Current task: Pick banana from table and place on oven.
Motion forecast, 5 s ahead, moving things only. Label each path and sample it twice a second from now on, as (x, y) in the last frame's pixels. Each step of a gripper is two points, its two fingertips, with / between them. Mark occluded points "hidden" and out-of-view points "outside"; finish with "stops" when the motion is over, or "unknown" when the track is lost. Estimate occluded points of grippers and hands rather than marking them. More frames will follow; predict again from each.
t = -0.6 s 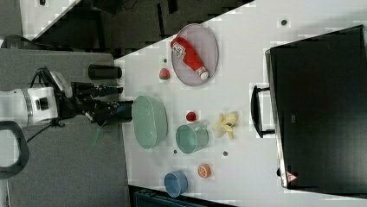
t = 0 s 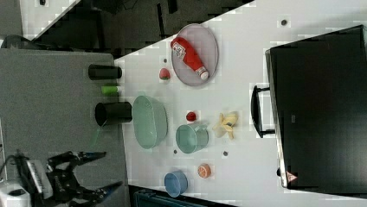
yellow peeled toy banana: (227, 124) (227, 124) (227, 124) (227, 124) (225, 124) (213, 121) (200, 118) (188, 118) (229, 118) (270, 117) (294, 115)
black robot gripper: (106, 154)/(123, 183) (142, 140)/(157, 166) (177, 127)/(192, 149) (209, 115)/(223, 134) (216, 115)/(228, 131) (206, 115)/(216, 127) (197, 116)/(203, 123) (183, 118)/(189, 126) (222, 119)/(228, 128) (261, 120)/(267, 130) (283, 124)/(289, 133)

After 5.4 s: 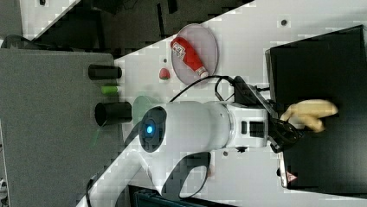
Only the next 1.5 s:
black robot gripper: (297, 128)/(304, 136) (224, 112)/(236, 124) (152, 96)/(167, 113) (88, 107)/(103, 122)

